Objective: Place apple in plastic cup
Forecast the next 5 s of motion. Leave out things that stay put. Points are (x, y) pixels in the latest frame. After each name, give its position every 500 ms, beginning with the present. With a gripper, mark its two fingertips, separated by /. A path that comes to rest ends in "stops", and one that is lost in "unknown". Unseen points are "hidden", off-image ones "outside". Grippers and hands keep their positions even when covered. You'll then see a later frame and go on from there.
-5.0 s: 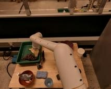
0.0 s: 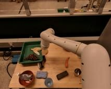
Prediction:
orange-red apple: (45, 52) (45, 54) (46, 56) (46, 58) (46, 59) (47, 61) (47, 63) (48, 65) (48, 67) (48, 69) (49, 71)
robot's right gripper: (42, 52)/(42, 51) (44, 54)/(44, 53) (45, 56)/(44, 55) (46, 58)/(46, 57) (47, 60)/(46, 60) (47, 62)/(47, 61) (47, 64)/(47, 63) (46, 66)/(46, 65) (46, 69)/(46, 68) (46, 70)/(46, 69) (45, 71)/(45, 70)

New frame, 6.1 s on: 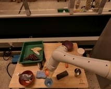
orange-red apple: (48, 73) (48, 73) (49, 74) (49, 75) (50, 76) (50, 76) (51, 77) (51, 78) (50, 79) (49, 80) (48, 80)
robot's right gripper: (45, 73)/(45, 72) (46, 74)/(45, 74) (47, 79)/(46, 79) (47, 82)/(46, 82) (47, 83)/(44, 82) (54, 83)/(44, 78) (54, 83)/(46, 79) (54, 83)/(47, 78) (50, 81)/(48, 80) (48, 81)/(48, 81) (47, 82)/(46, 81)

